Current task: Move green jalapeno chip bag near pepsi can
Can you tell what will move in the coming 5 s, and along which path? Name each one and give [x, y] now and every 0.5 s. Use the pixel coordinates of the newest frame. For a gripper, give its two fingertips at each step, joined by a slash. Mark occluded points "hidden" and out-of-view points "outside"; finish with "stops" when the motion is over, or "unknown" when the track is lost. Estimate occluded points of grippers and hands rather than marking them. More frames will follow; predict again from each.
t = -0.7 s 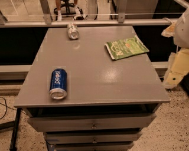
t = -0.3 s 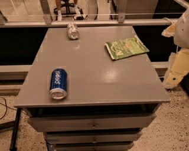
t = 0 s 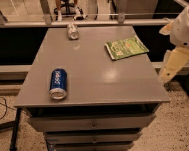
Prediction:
green jalapeno chip bag: [126, 48] [126, 48] [126, 48] [126, 48] [126, 49] [124, 48] [123, 45] [119, 44] [107, 50] [97, 61] [95, 68]
robot gripper: [162, 82]/[160, 32] [144, 64]/[151, 27] [130, 55]/[141, 28] [120, 52]/[132, 32] [118, 52]/[126, 38] [117, 50]/[121, 41] [118, 44]/[120, 39] [115, 42]/[115, 39] [105, 47]/[105, 42] [96, 58]/[95, 53] [94, 65]/[92, 60]

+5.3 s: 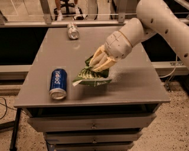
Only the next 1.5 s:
green jalapeno chip bag: [93, 73] [91, 78] [91, 85] [91, 85]
robot gripper: [92, 70]/[90, 65] [90, 75]/[88, 70] [93, 86]/[80, 70] [106, 89]/[81, 57]

